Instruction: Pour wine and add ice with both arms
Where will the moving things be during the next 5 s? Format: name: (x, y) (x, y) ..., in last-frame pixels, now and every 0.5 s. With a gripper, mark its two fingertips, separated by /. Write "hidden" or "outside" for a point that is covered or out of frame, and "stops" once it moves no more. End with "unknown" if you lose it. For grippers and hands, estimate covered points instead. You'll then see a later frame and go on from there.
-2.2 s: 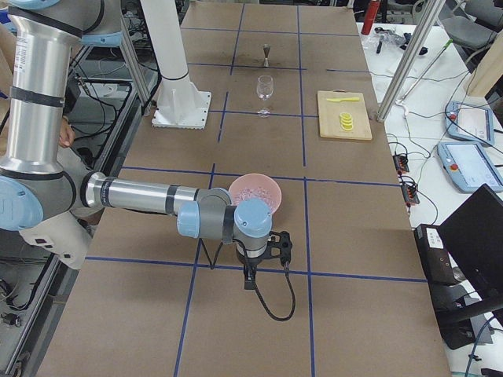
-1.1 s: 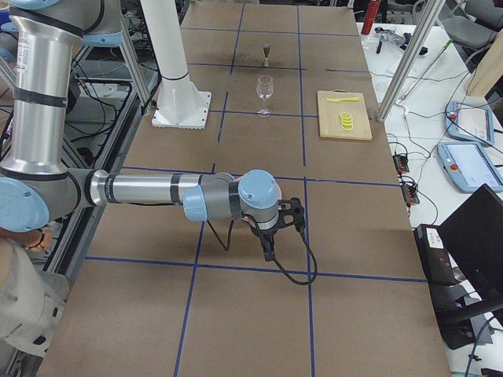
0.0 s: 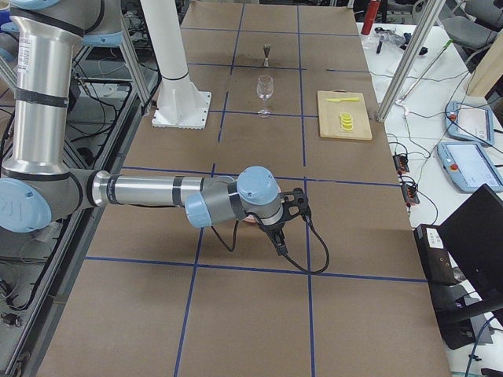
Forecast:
robot's left gripper: outside/(283, 1) (292, 15)/(285, 19) (287, 27)/(281, 34) (277, 38)/(272, 46) (272, 45)/(268, 53) (270, 52)/(267, 60) (269, 56)/(266, 63) (270, 58)/(268, 62) stops

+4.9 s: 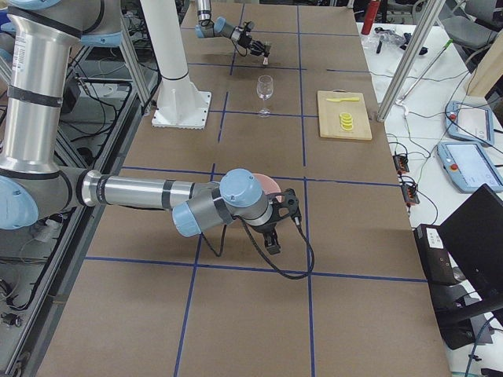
steel jigger: (266, 53) (267, 52) (269, 54) (271, 61) (273, 67) (273, 68) (272, 69) (273, 68) (274, 66) (275, 65) (276, 62)
robot's left gripper: (269, 58)/(268, 60) (269, 55)/(268, 57) (271, 58)/(270, 60) (275, 67)/(273, 69) (276, 72)/(275, 75) (276, 73)/(274, 76) (276, 72)/(274, 76) (277, 71)/(275, 75) (278, 67)/(277, 71) stops

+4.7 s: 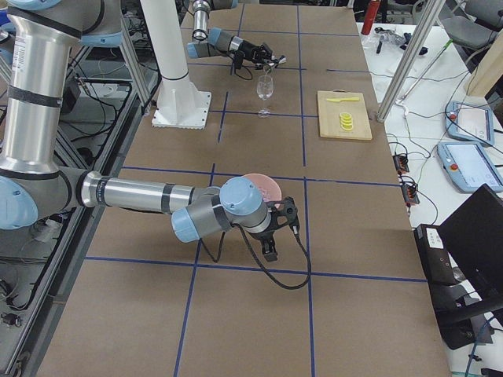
steel jigger: (275, 64) (276, 60) (277, 56) (277, 52) (272, 44) (267, 37) (265, 35) (266, 42) (267, 48) (268, 51) (269, 54)
robot's left gripper: (279, 65)/(278, 69) (279, 64)/(278, 68) (280, 60)/(279, 64) (281, 53)/(280, 58) (276, 43)/(275, 47) (269, 35)/(267, 38) (268, 36)/(265, 39) (268, 44)/(266, 46) (270, 53)/(268, 55) (273, 55)/(271, 57) (275, 59)/(273, 61)

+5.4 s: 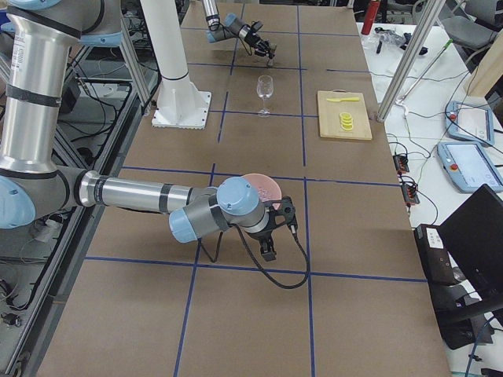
robot's left gripper: (274, 60)/(273, 62) (274, 60)/(273, 62) (274, 61)/(272, 62) (274, 60)/(271, 63) (274, 59)/(271, 63) (278, 51)/(272, 59) (284, 41)/(277, 49) (299, 29)/(292, 39) outside/(315, 12) outside/(307, 2) outside/(291, 1)
robot's right gripper: (268, 226)/(273, 253) (268, 226)/(273, 253) (268, 226)/(273, 254) (268, 226)/(274, 253) (268, 226)/(274, 253) (268, 225)/(274, 253) (268, 225)/(274, 253) (269, 225)/(275, 253) (271, 218)/(276, 246) (271, 192)/(275, 218) (264, 175)/(267, 197)

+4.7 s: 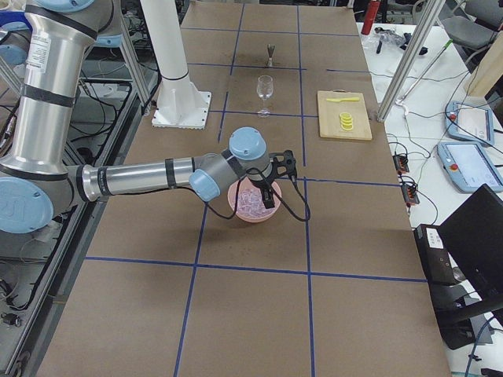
clear ice cube: (249, 207) (249, 207) (249, 207) (249, 207) (249, 204) (250, 196) (258, 171) (262, 134) (266, 96) (267, 80) (267, 76)
robot's left gripper: outside/(299, 1) outside/(288, 1) outside/(288, 2) outside/(289, 2) outside/(289, 2) outside/(289, 2) outside/(288, 2) outside/(280, 3) stops
robot's right gripper: (268, 180)/(272, 204) (263, 174)/(264, 194) (255, 180)/(255, 196) (253, 188)/(253, 203) (254, 194)/(254, 206) (255, 190)/(255, 195) (261, 168)/(261, 174) (270, 134)/(270, 139) (268, 91)/(268, 96) (270, 75)/(269, 79) (269, 72)/(268, 76)

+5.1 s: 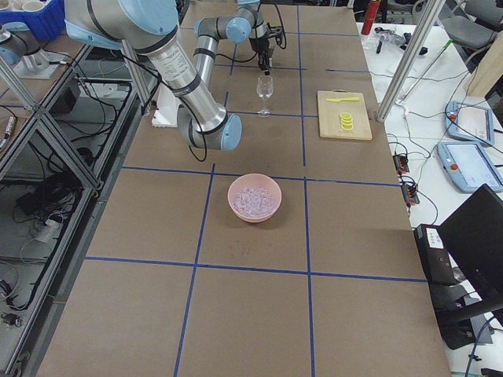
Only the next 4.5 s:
clear ice cube: (267, 75) (265, 77) (265, 84) (265, 92) stops
robot's right gripper: (269, 72)/(268, 76) (266, 74)/(266, 78) (267, 74)/(266, 79) (266, 68)/(264, 80) (272, 78)/(271, 90) (286, 110)/(291, 123) (296, 165)/(306, 183) (273, 223)/(279, 248) (253, 247)/(254, 275) (253, 247)/(254, 275)

